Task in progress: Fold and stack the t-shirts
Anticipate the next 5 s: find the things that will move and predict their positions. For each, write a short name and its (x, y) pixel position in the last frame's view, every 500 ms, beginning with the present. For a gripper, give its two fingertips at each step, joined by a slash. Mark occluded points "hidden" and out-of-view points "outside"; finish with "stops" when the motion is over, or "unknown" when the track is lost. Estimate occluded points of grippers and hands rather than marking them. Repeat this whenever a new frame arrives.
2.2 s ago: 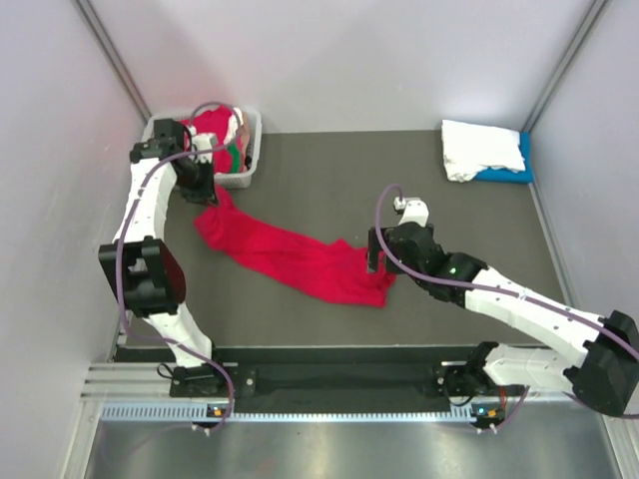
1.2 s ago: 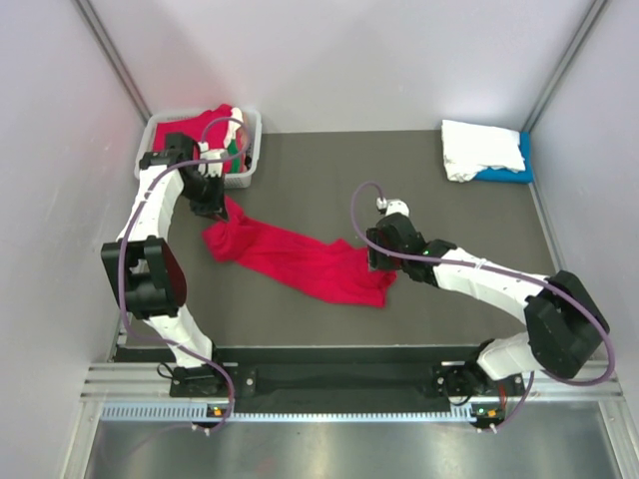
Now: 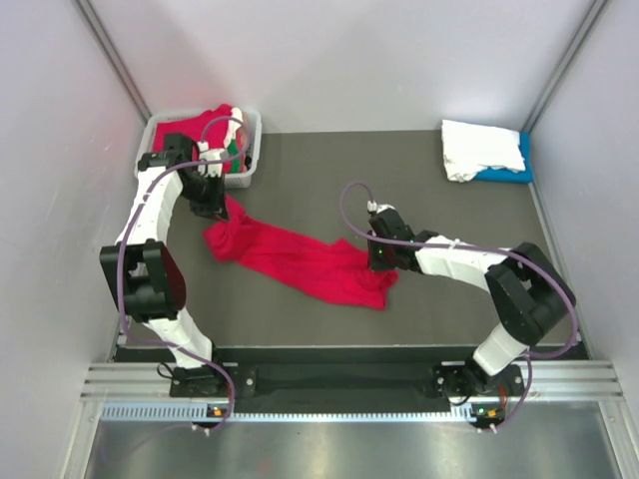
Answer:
red t-shirt: (302, 260) (305, 255) (327, 154) (329, 159) (324, 206) (326, 261) stops
robot's left gripper: (228, 220)/(228, 220) (226, 212)/(226, 212) (175, 126)/(175, 126) (189, 146)/(189, 146) (199, 191)/(199, 191) (193, 214)/(204, 212) (194, 208)/(211, 204) (201, 233)/(216, 229) (200, 234)/(215, 230) (203, 237)/(218, 234) (205, 237)/(219, 234)
robot's right gripper: (370, 265)/(371, 264) (376, 233)/(377, 233) (430, 120)/(430, 120) (435, 114)/(435, 114) (437, 189)/(437, 189) (409, 258)/(445, 258) (379, 238)/(413, 236) (335, 182)/(366, 177) (328, 185)/(356, 180) (325, 197)/(352, 191) (331, 195)/(355, 191)

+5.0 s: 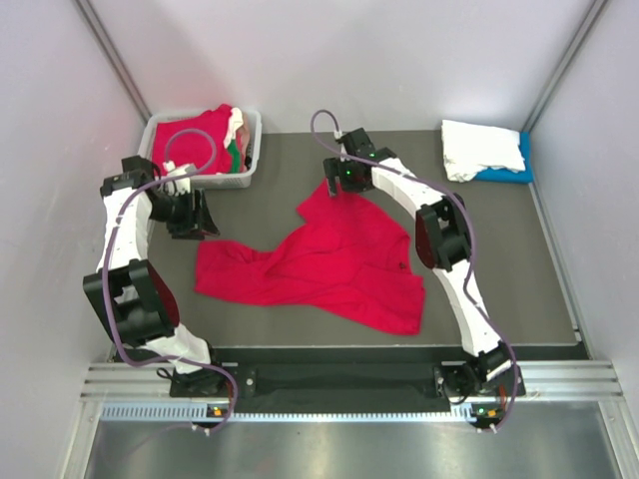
red t-shirt: (326, 265) (326, 265) (326, 265) (326, 265) (338, 252) (352, 243) stops
robot's left gripper: (205, 237)/(219, 234) (205, 238)/(220, 234) (206, 238)/(220, 234) (207, 240)/(221, 237) (208, 239)/(222, 235) (211, 238)/(225, 235) (239, 264)/(252, 264) (229, 238)/(242, 237) (238, 254)/(252, 254) (240, 251)/(253, 251) (242, 237)/(253, 237)
robot's right gripper: (330, 196)/(355, 191) (339, 194)/(359, 191) (328, 201)/(345, 197) (340, 198)/(340, 198) (373, 188)/(373, 188) (396, 172)/(396, 172) (384, 186)/(385, 186) (382, 188)/(383, 188) (379, 189)/(380, 189) stops

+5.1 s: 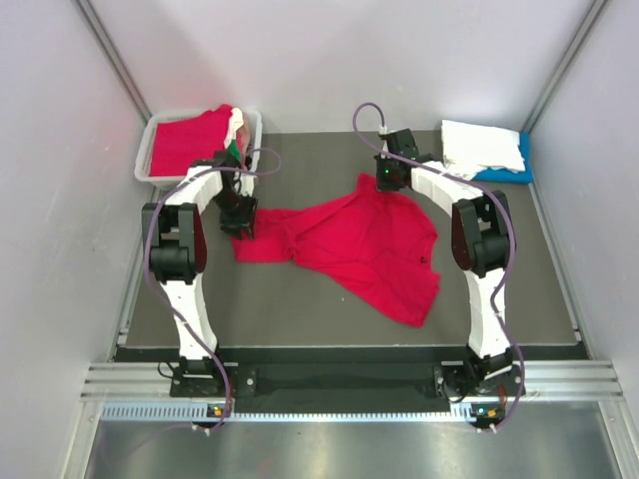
robot's left gripper: (242, 239)/(253, 239) (237, 234)/(249, 236) (244, 214)/(257, 217) (243, 228)/(256, 230) (247, 226)/(255, 228) (250, 228)/(250, 228) (239, 211)/(239, 211) (236, 255)/(245, 259) (235, 255)/(253, 262) (236, 255)/(252, 259) (233, 251)/(247, 254)

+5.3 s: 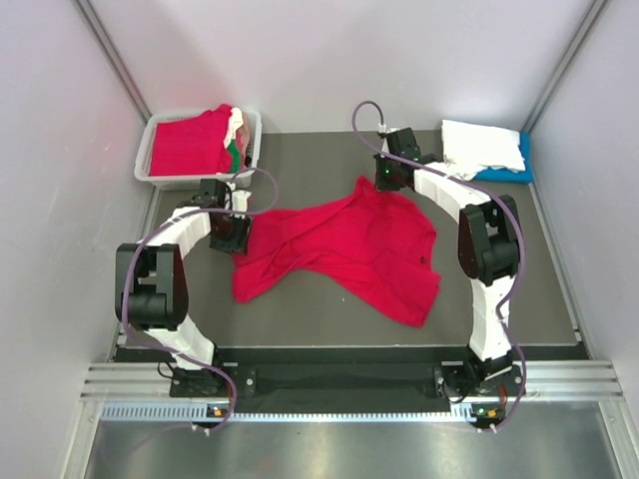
red t-shirt: (347, 247) (347, 247) (347, 247) (347, 247) (347, 247) (347, 247) (347, 247) (347, 247) (345, 235) (342, 232) (339, 241)
robot's left gripper: (232, 251)/(246, 254) (231, 258)/(245, 261) (232, 261)/(243, 263) (231, 258)/(242, 261) (231, 257)/(242, 259) (232, 257)/(242, 259) (235, 259)/(239, 260) (236, 257)/(236, 257) (226, 193)/(226, 193) (199, 172)/(199, 172) (221, 238)/(249, 242)
robot's right gripper: (376, 188)/(376, 188) (376, 188)/(376, 188) (376, 188)/(376, 188) (375, 189)/(375, 189) (374, 189)/(375, 189) (374, 189)/(375, 189) (374, 189)/(375, 189) (375, 189)/(375, 189) (382, 161)/(382, 161) (401, 119)/(402, 119) (376, 159)/(376, 159)

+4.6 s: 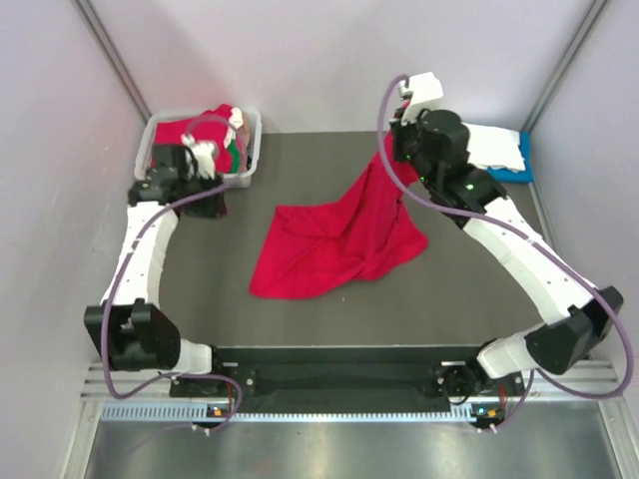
red t-shirt: (340, 235) (338, 244) (337, 245) (337, 245) (337, 244) (337, 244) (337, 244) (337, 244) (337, 244) (337, 244) (308, 214)
robot's left gripper: (212, 211)/(226, 212) (231, 235)/(259, 241) (255, 227)/(281, 236) (255, 216)/(278, 224) (246, 212)/(271, 216) (267, 224)/(290, 231) (287, 201)/(310, 210) (290, 207)/(312, 215) (297, 217)/(305, 220) (295, 212)/(295, 212) (210, 149)/(210, 149)
robot's right gripper: (393, 128)/(394, 128) (374, 161)/(375, 161) (373, 168)/(373, 168) (379, 166)/(379, 166) (379, 166)/(379, 166) (378, 167)/(378, 167) (376, 167)/(377, 167) (377, 167)/(377, 167) (376, 169)/(376, 169) (375, 170)/(375, 170) (390, 138)/(390, 138)

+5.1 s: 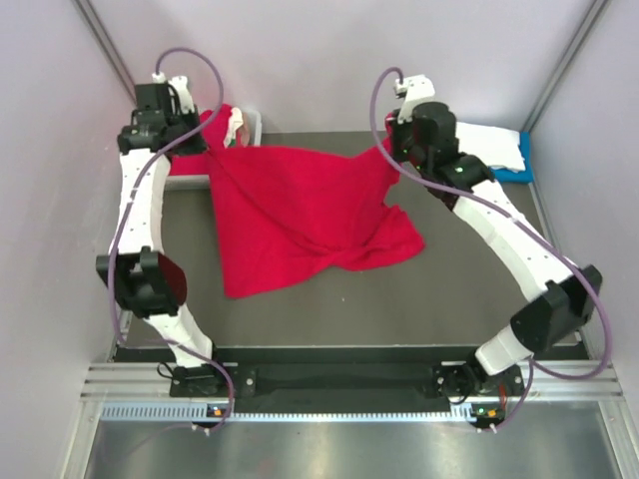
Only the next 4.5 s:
red t-shirt: (305, 211) (354, 175) (331, 207) (320, 223) (318, 226) (316, 229) (316, 230) (317, 230) (318, 231) (324, 224)
robot's left gripper: (207, 146)/(207, 146) (164, 128)/(164, 128) (122, 150)/(122, 150) (120, 156)/(120, 156) (161, 168)/(161, 168) (184, 173)/(184, 173) (193, 177)/(193, 177) (196, 180)/(196, 180) (200, 189)/(200, 189) (208, 182)/(208, 182)
robot's right gripper: (393, 135)/(393, 135) (462, 115)/(462, 115) (492, 124)/(492, 124) (537, 134)/(537, 134) (434, 144)/(434, 144) (410, 135)/(410, 135) (409, 152)/(409, 152) (405, 140)/(405, 140) (399, 158)/(399, 158) (427, 155)/(428, 155)

